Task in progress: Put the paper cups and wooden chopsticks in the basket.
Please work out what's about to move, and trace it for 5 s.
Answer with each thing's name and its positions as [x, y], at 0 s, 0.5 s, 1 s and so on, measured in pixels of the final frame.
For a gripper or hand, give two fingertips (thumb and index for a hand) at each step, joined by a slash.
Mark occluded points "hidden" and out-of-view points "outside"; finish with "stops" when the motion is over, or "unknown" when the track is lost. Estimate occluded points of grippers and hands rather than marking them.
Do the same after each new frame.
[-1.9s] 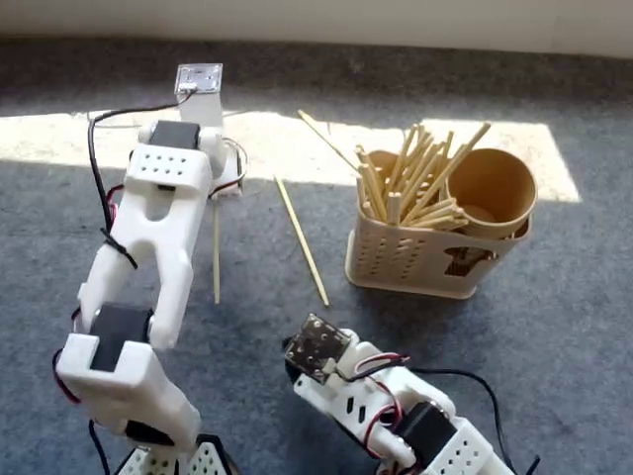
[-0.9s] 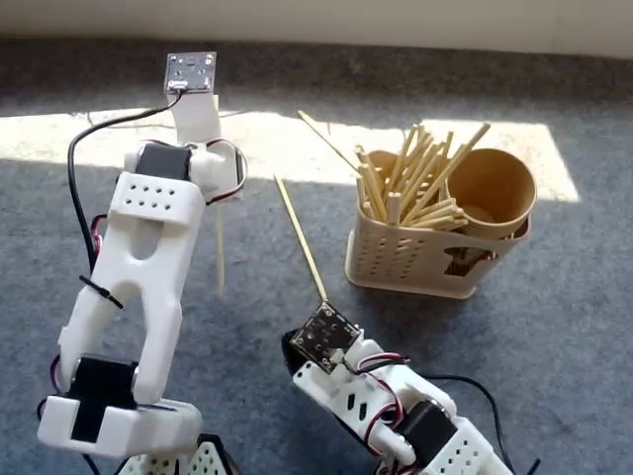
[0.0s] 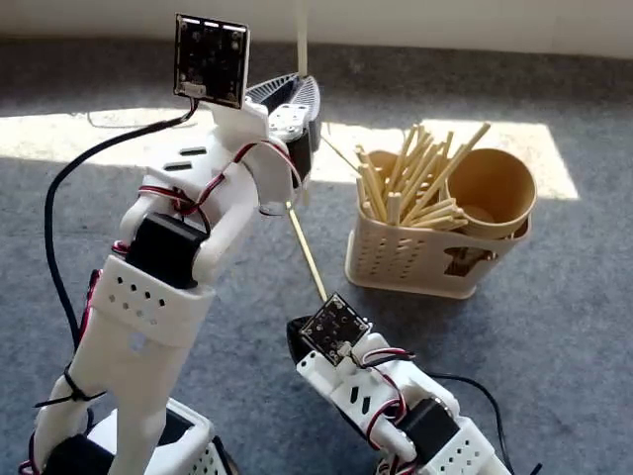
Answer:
wooden chopstick: [304, 97] [348, 74] [366, 102] [373, 131] [374, 144] stops
wooden chopstick: [302, 240] [302, 240] [302, 240] [302, 240] [302, 240] [302, 240] [302, 240] [302, 240] [302, 240] [283, 241] [263, 243]
left gripper: [299, 73]/[309, 76] [337, 38]/[352, 39] [358, 81]/[371, 83] [370, 117]/[395, 123] [355, 132]/[390, 137] [293, 153]/[325, 154] [231, 174]/[259, 170] [243, 184]/[271, 181] [259, 191]/[285, 189] [265, 192]/[281, 191] [260, 197]/[268, 197]
right gripper: [288, 325]/[293, 321] [286, 323]/[291, 319] [287, 323]/[291, 319] [287, 323]/[292, 319] [288, 322]/[292, 318] [291, 319]/[296, 315] [295, 316]/[300, 312] [306, 307]/[311, 303] stops

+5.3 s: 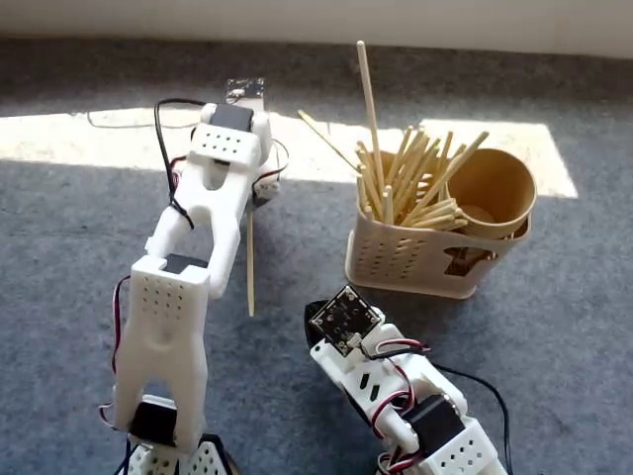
wooden chopstick: [250, 246] [241, 233] [234, 240] [230, 215] [268, 119] [311, 108] [354, 98] [375, 109] [381, 133] [384, 142] [384, 142]
left gripper: [246, 203]/[254, 203] [235, 193]/[243, 193] [228, 195]/[236, 195] [221, 160]/[228, 160] [252, 70]/[266, 71] [296, 52]/[310, 53] [340, 33]/[354, 34] [355, 52]/[377, 54] [351, 97]/[385, 100] [330, 114]/[366, 116] [297, 112]/[331, 111]

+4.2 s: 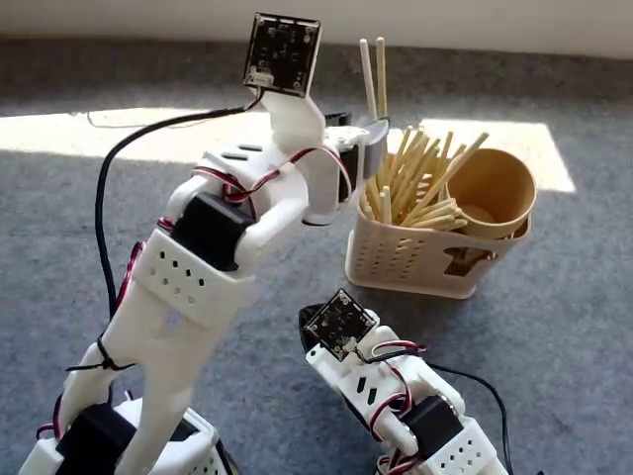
wooden chopstick: [384, 142] [384, 142] [384, 142] [384, 142] [384, 142] [384, 143] [383, 143] [382, 143] [379, 143] [370, 146] [370, 146]
left gripper: [349, 115]/[388, 119] [317, 113]/[352, 114] [285, 112]/[317, 109] [266, 119]/[294, 113] [262, 125]/[287, 120] [268, 136]/[292, 133] [276, 139]/[299, 136] [281, 140]/[303, 138] [274, 137]/[295, 135] [270, 131]/[285, 131] [239, 101]/[249, 101]
right gripper: [300, 312]/[305, 308] [305, 309]/[310, 305] [310, 306]/[315, 302] [320, 309]/[325, 305] [342, 310]/[347, 306] [358, 302]/[364, 298] [356, 306]/[362, 302] [353, 309]/[358, 305] [345, 312]/[350, 308] [342, 310]/[346, 306] [343, 301]/[348, 297]
human hand: outside outside outside outside [168, 465]/[132, 462] [209, 436]/[161, 432] [224, 440]/[153, 452] [235, 443]/[146, 467] outside outside outside

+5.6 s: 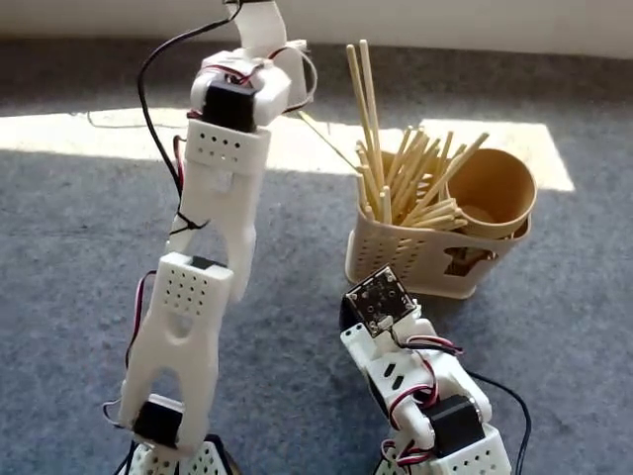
wooden chopstick: [376, 143] [392, 144] [405, 146] [385, 145] [379, 145] stops
wooden chopstick: [370, 146] [393, 144] [412, 149] [416, 150] stops
left gripper: [286, 71]/[294, 71] [365, 92]/[373, 93] [397, 113]/[405, 114] [377, 66]/[385, 69] [292, 56]/[299, 60] [204, 94]/[212, 98] [183, 165]/[189, 169] [161, 236]/[167, 239] [159, 220]/[165, 222] [119, 225]/[124, 226] [112, 223]/[117, 224]
right gripper: [343, 299]/[348, 295] [343, 299]/[348, 295] [343, 299]/[348, 295] [343, 299]/[348, 295] [343, 299]/[348, 295] [355, 292]/[360, 288] [384, 273]/[390, 271] [412, 255]/[419, 253] [519, 253]/[526, 254] [587, 233]/[594, 235] [596, 245]/[603, 247]

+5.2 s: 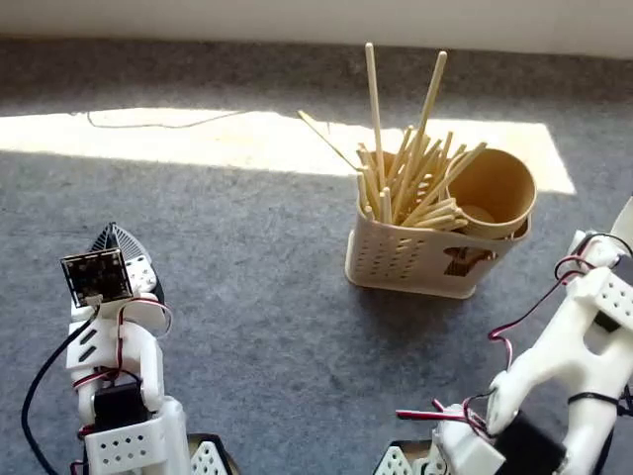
wooden chopstick: [379, 145] [367, 143] [356, 141] [340, 136] [323, 131] [305, 126] [298, 124] [285, 118] [264, 109] [256, 106] [256, 106]
wooden chopstick: [416, 150] [392, 144] [368, 137] [347, 132] [330, 127] [312, 122] [305, 120] [292, 114] [271, 105] [265, 102] [265, 102]
beige plastic basket: [437, 230] [426, 229] [415, 229] [397, 226] [375, 222] [353, 218] [344, 217] [327, 213] [301, 206] [292, 205] [292, 205]
stack of brown paper cups: [490, 194] [476, 191] [462, 189] [442, 188] [420, 188] [397, 188] [387, 188] [366, 186] [331, 183] [319, 183] [319, 183]
right gripper: [599, 249]/[606, 251] [561, 249]/[568, 251] [523, 249]/[530, 251] [491, 253]/[498, 255] [463, 259]/[469, 260] [435, 265]/[441, 265] [425, 263]/[431, 263] [409, 262]/[416, 261] [383, 264]/[389, 263] [391, 249]/[403, 245] [393, 225]/[409, 219]

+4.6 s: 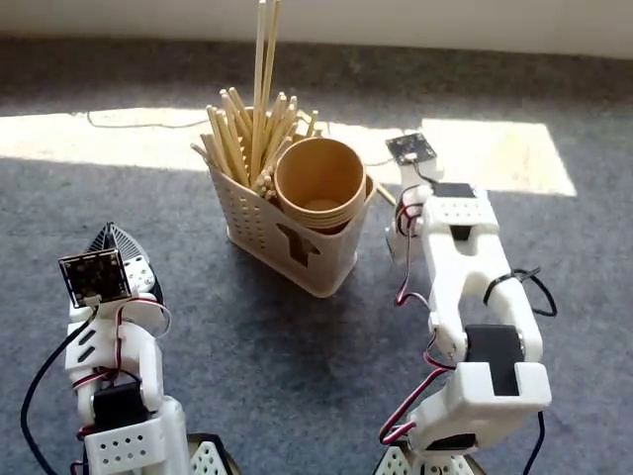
wooden chopstick: [347, 158] [347, 158] [350, 158] [368, 165] [388, 200] [400, 246] [430, 276] [427, 295] [427, 295] [427, 295] [428, 287]
left gripper: [107, 223]/[112, 224] [107, 223]/[112, 224] [107, 223]/[112, 224] [107, 223]/[112, 224] [115, 222]/[119, 223] [147, 222]/[152, 223] [157, 232]/[162, 234] [168, 282]/[174, 283] [170, 317]/[176, 318] [170, 327]/[176, 328] [170, 327]/[176, 328]
right gripper: [398, 243]/[411, 239] [392, 220]/[408, 214] [387, 203]/[404, 196] [393, 218]/[401, 215] [409, 253]/[417, 250] [418, 298]/[426, 295] [448, 342]/[456, 340] [448, 353]/[470, 347] [428, 320]/[455, 313] [414, 288]/[439, 281] [422, 280]/[431, 277]

